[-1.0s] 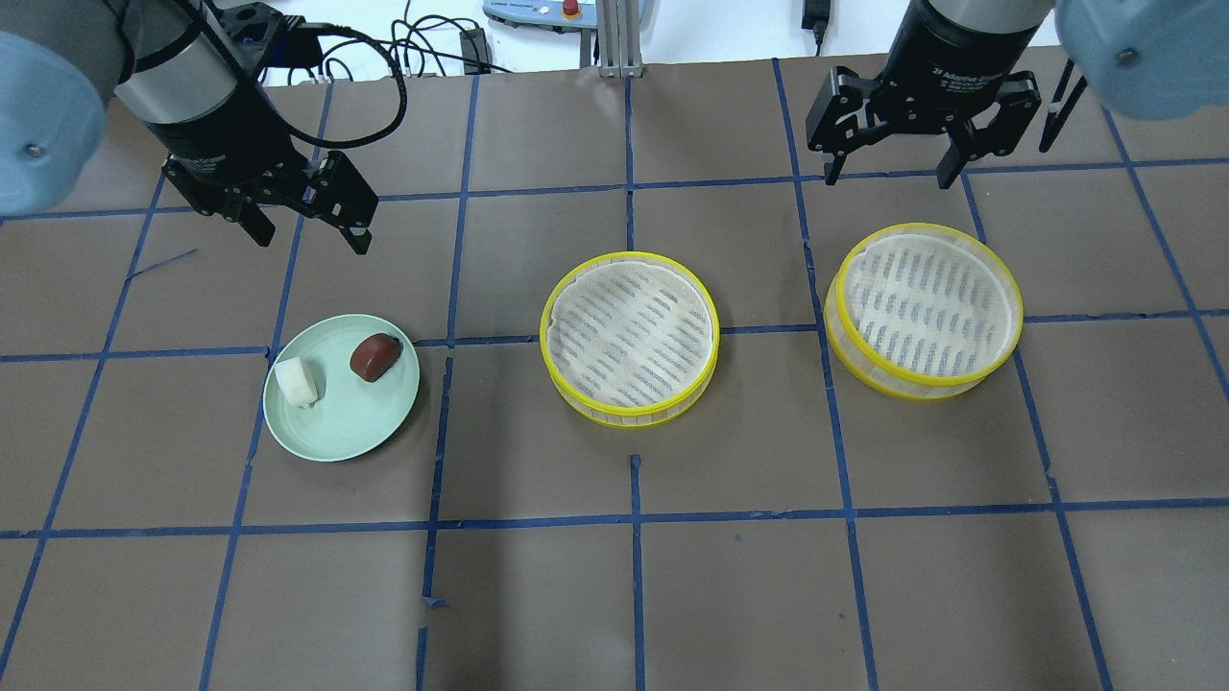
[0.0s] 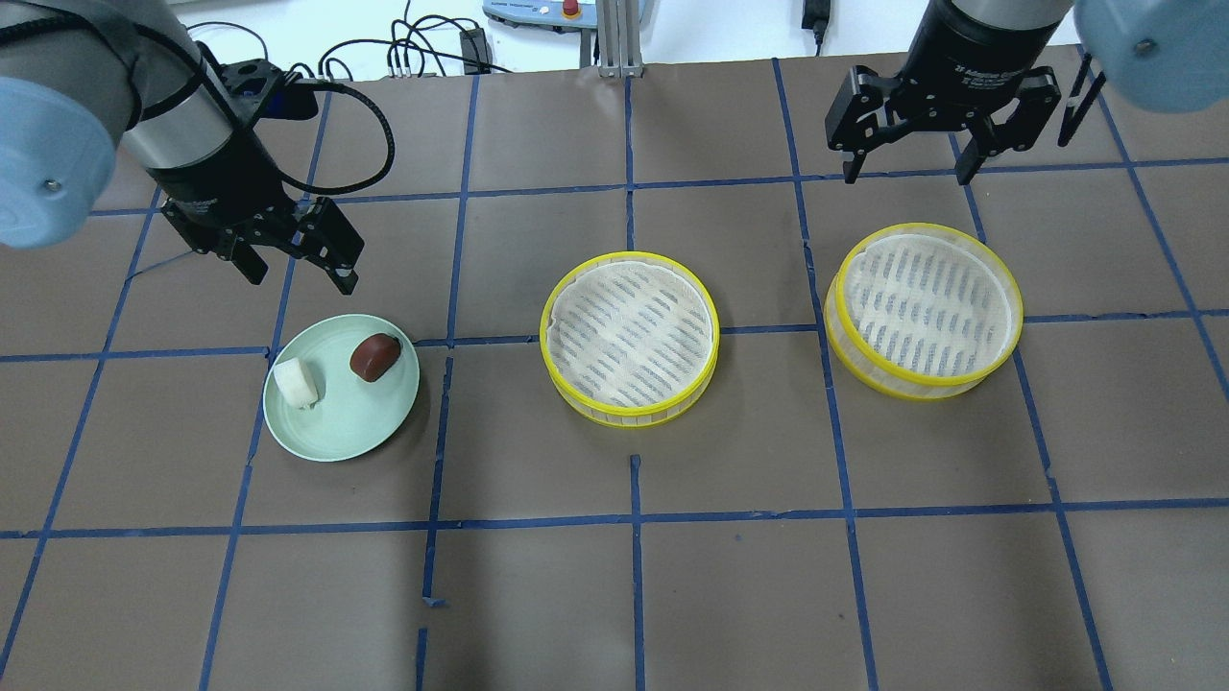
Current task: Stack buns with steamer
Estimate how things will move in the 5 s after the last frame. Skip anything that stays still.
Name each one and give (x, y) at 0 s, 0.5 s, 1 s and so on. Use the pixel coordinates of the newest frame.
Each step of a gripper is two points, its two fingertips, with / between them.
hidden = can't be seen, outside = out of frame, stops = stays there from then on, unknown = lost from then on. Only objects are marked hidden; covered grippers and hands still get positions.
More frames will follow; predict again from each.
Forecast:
white bun: (296, 384) (296, 384) (296, 384) (296, 384) (319, 363) (372, 316) (456, 287) (536, 282) (573, 285) (609, 288) hidden
yellow-rimmed steamer tray: (924, 309) (924, 309) (924, 309) (924, 309) (932, 300) (952, 280) (968, 265) (931, 259) (826, 258) (720, 257) (683, 276)
robot's left gripper: (265, 280)/(348, 288) (245, 336)/(316, 342) (255, 355)/(318, 362) (273, 370)/(315, 375) (289, 361)/(296, 361) (316, 306)/(322, 306) (458, 267)/(462, 266) (579, 273)/(584, 271) (565, 288)/(611, 274) (422, 274)/(492, 277) (331, 321)/(398, 330)
robot's right gripper: (854, 175)/(957, 177) (967, 197)/(1060, 191) (977, 273)/(1051, 265) (977, 295)/(1043, 285) (996, 297)/(1015, 294) (1021, 278)/(1027, 277) (1065, 240)/(1071, 239) (1041, 240)/(1048, 240) (952, 239)/(959, 239) (816, 252)/(823, 253) (724, 285)/(731, 285)

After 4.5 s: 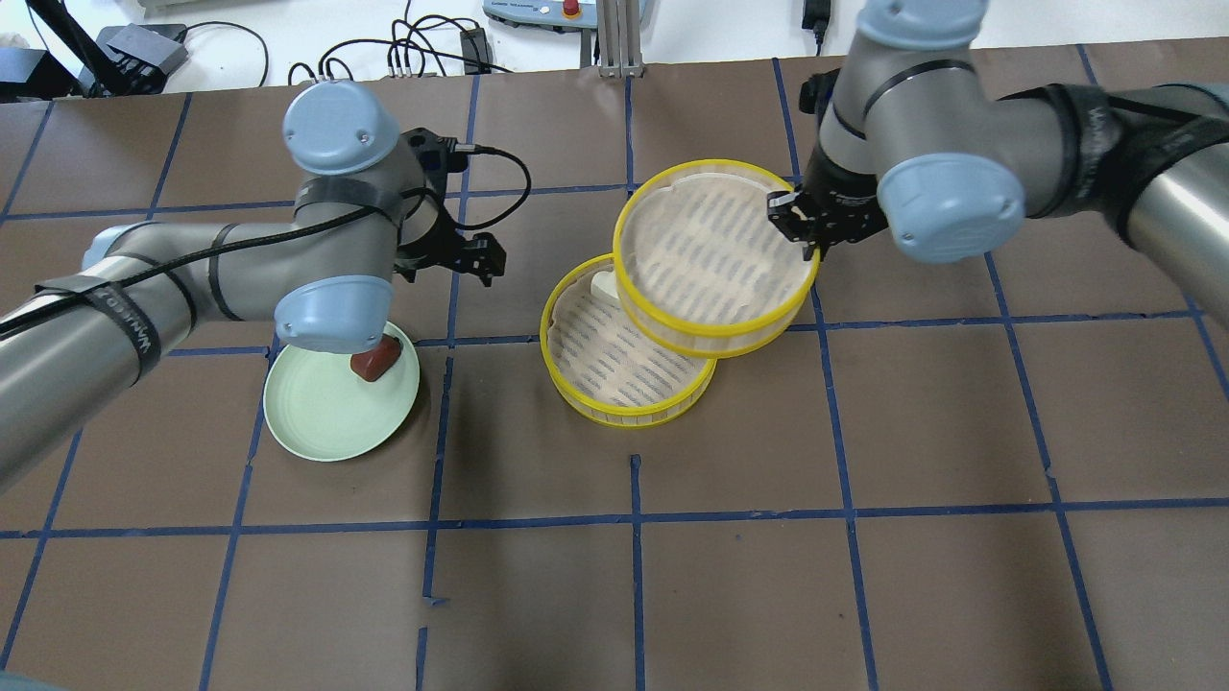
brown bun: (376, 355) (376, 355) (376, 355) (395, 337) (429, 304) (463, 270) (509, 273) (557, 285) (606, 297) (616, 299) (616, 299)
yellow-rimmed steamer tray: (716, 257) (681, 277) (646, 296) (629, 307) stops
robot's left gripper: (416, 276)/(486, 279) (330, 323)/(396, 331) (336, 347)/(392, 353) (361, 347)/(373, 348) (360, 301)/(366, 302) (438, 256)/(445, 255) (565, 267)/(572, 266) (601, 273)/(625, 268) (574, 263)/(639, 254) (409, 186)/(491, 192) (275, 194)/(371, 200)
robot's right gripper: (810, 253)/(816, 254) (723, 286)/(729, 286) (720, 302)/(726, 302) (717, 311)/(724, 312) (715, 315)/(723, 315) (718, 275)/(775, 276) (815, 190)/(912, 192) (835, 184)/(938, 185) (832, 215)/(937, 215) (833, 212)/(937, 212) (839, 209)/(944, 209)

